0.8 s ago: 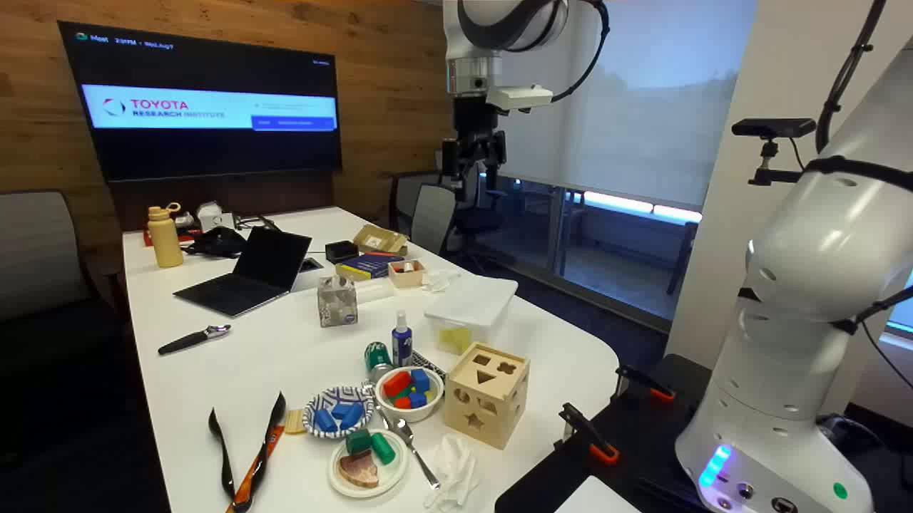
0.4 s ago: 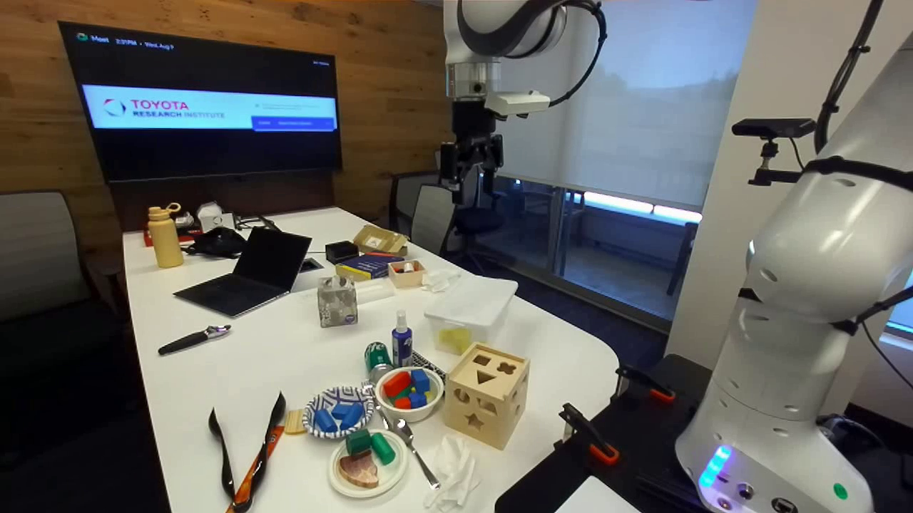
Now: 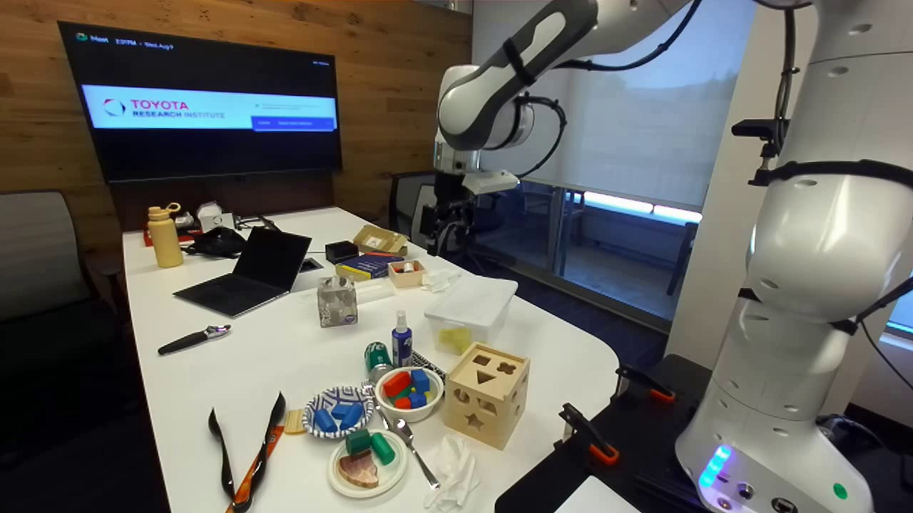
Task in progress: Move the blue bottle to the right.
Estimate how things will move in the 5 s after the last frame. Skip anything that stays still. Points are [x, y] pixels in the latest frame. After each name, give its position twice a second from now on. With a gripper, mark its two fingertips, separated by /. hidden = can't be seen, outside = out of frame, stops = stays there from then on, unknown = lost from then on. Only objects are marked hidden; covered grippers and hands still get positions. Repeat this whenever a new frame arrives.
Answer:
blue spray bottle: [402, 345] [402, 345] [402, 345] [402, 345] [402, 345] [402, 345] [402, 333] [415, 308] [457, 292] [518, 296] [530, 316]
gripper: [458, 244]/[433, 253] [432, 305]/[408, 315] [418, 312]/[395, 324] [411, 322]/[389, 336] [408, 322]/[391, 333] [404, 326]/[396, 331] [407, 323]/[399, 327] [411, 281]/[402, 284] [459, 262]/[447, 264] [527, 271]/[515, 272] [544, 295]/[533, 295]

